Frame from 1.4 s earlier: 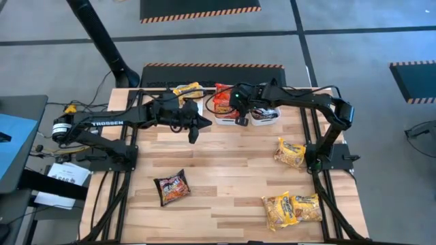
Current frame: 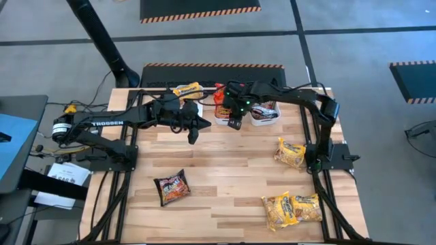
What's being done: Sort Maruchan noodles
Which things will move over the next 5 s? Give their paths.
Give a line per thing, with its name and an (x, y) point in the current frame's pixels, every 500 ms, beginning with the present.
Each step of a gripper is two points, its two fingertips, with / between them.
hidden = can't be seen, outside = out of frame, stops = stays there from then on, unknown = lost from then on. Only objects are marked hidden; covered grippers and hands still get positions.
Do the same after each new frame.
robot's left gripper: (211, 124)/(211, 124) (211, 124)/(211, 124) (211, 124)/(211, 124) (211, 123)/(211, 123) (210, 124)/(210, 124) (207, 127)/(207, 128) (202, 119)/(204, 122) (183, 136)/(184, 138) (163, 157)/(165, 161) (160, 168)/(162, 174) (168, 173)/(170, 179)
robot's right gripper: (230, 121)/(231, 117) (229, 118)/(231, 114) (225, 113)/(227, 109) (224, 117)/(226, 113) (226, 116)/(228, 112) (232, 116)/(234, 112) (240, 115)/(241, 111) (248, 109)/(250, 104) (251, 117)/(254, 113) (249, 139)/(252, 135) (250, 154)/(253, 149)

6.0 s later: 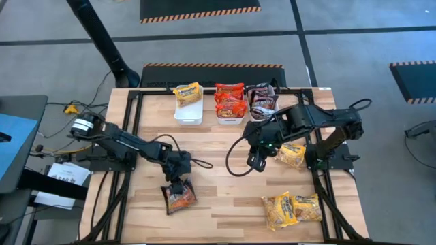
black noodle packet: (179, 196) (185, 203) (190, 205) (191, 205) (191, 206) (196, 202) (202, 195) (205, 191) (205, 191) (212, 192) (220, 193)
robot's left gripper: (179, 188)/(181, 193) (189, 199)/(189, 199) (194, 199)/(194, 199) (194, 200)/(194, 200) (194, 201)/(194, 201) (198, 198)/(198, 198) (212, 181)/(212, 181) (187, 183)/(187, 183) (192, 186)/(192, 186) (197, 191)/(197, 191) (210, 194)/(210, 194)
robot's right gripper: (249, 155)/(252, 150) (250, 154)/(253, 149) (257, 170)/(258, 165) (249, 202)/(251, 196) (232, 217)/(232, 212) (228, 202)/(228, 197) (228, 202)/(228, 197) (232, 198)/(233, 194) (228, 183)/(230, 180) (234, 175)/(236, 172) (241, 182)/(244, 179)

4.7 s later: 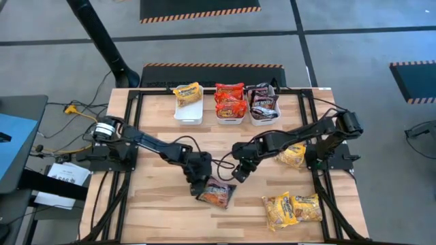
black noodle packet: (216, 193) (222, 194) (224, 194) (225, 194) (224, 195) (223, 197) (230, 180) (244, 151) (256, 126) (262, 107) (263, 101)
robot's left gripper: (204, 191)/(204, 191) (211, 194)/(211, 194) (208, 188)/(208, 188) (200, 162)/(200, 162) (194, 156)/(194, 156) (192, 156)/(192, 156) (189, 156)/(189, 156) (190, 149)/(190, 149) (190, 136)/(190, 136) (189, 128)/(189, 128) (189, 126)/(189, 126)
robot's right gripper: (237, 177)/(240, 174) (242, 185)/(245, 182) (236, 186)/(239, 179) (229, 180)/(233, 173) (228, 191)/(231, 184) (227, 196)/(229, 194) (229, 185)/(229, 185) (244, 151)/(244, 151) (259, 126)/(259, 126) (270, 100)/(270, 100) (269, 94)/(269, 94)

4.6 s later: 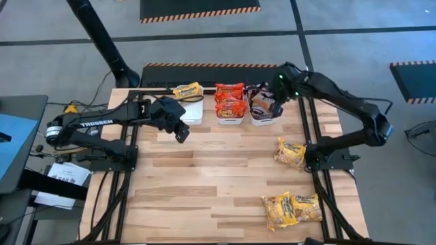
robot's left gripper: (189, 127)/(189, 127) (188, 125)/(188, 125) (187, 122)/(187, 122) stops
robot's right gripper: (270, 97)/(270, 97) (267, 93)/(267, 93) (264, 98)/(264, 98) (266, 103)/(267, 101) (268, 102)/(269, 101) (264, 122)/(265, 121) (266, 119)/(267, 118) (268, 110)/(269, 109) (257, 97)/(258, 96) (257, 100)/(258, 100) (255, 110)/(256, 109)

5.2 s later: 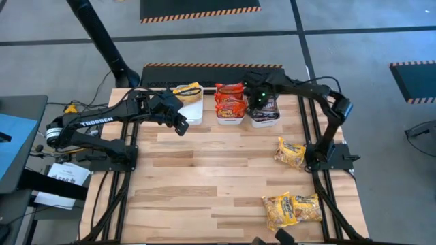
robot's left gripper: (186, 119)/(186, 119) (186, 119)/(186, 119) (184, 120)/(184, 120) (184, 120)/(184, 120) (182, 122)/(182, 122) (183, 124)/(183, 124) (184, 132)/(184, 132) (183, 137)/(183, 137) (183, 139)/(183, 139) stops
robot's right gripper: (255, 108)/(256, 107) (274, 107)/(274, 106) (283, 113)/(284, 112) (277, 119)/(278, 119) (278, 118)/(279, 117) (278, 117)/(279, 117) (281, 144)/(286, 140) (284, 174)/(295, 169) (285, 201)/(296, 199) (281, 213)/(292, 211) (277, 214)/(287, 213)

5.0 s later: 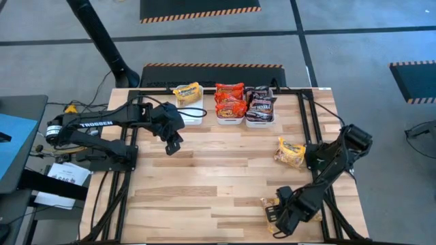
yellow Maruchan noodle packet: (279, 212) (274, 212) (270, 212) (254, 195) (235, 175) (225, 155) (224, 139) (225, 135) (226, 135) (223, 139) (224, 140)
robot's left gripper: (183, 141)/(183, 141) (183, 141)/(183, 141) (180, 145)/(181, 147) (187, 145)/(189, 149) (195, 143)/(196, 146) (200, 141)/(202, 144) (210, 135)/(213, 137) (216, 133)/(218, 134) (219, 134)/(220, 136) (219, 130)/(221, 132) (219, 131)/(220, 132)
robot's right gripper: (277, 214)/(287, 213) (278, 210)/(278, 210) (275, 212)/(275, 212) (261, 207)/(261, 207) (237, 178)/(237, 178) (229, 151)/(229, 151) (229, 137)/(229, 137) (230, 134)/(230, 133) (230, 131)/(230, 131) (228, 134)/(228, 134) (227, 133)/(227, 133)

